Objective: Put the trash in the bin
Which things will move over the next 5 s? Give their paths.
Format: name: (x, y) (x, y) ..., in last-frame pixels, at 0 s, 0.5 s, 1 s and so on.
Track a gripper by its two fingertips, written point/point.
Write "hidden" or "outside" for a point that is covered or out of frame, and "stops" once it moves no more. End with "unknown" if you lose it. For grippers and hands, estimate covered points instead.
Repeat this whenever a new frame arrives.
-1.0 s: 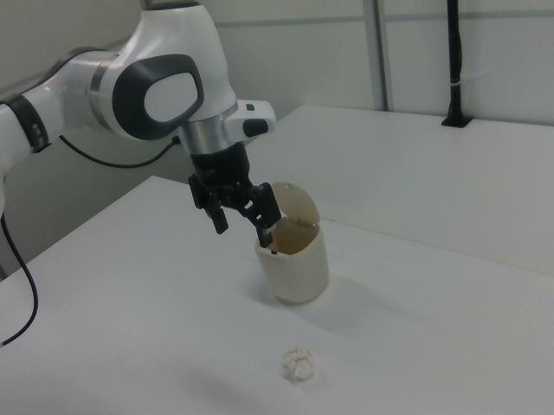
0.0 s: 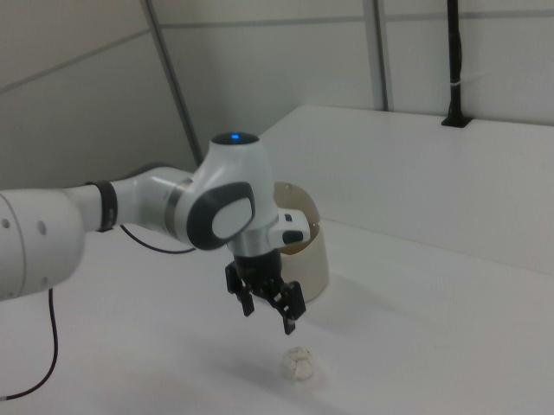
crumpled white paper ball: (298, 364) (294, 361) (289, 343) (280, 267) (275, 220) (283, 262) hidden hidden hidden hidden hidden
gripper: (290, 330)/(253, 314) (311, 357)/(278, 343) (304, 355)/(291, 349) (305, 263)/(292, 260) (282, 202)/(268, 201) (289, 200)/(258, 196) (273, 206)/(236, 200) (248, 229)/(210, 220) (249, 230)/(211, 220) (244, 235)/(207, 224) (250, 235)/(212, 224)

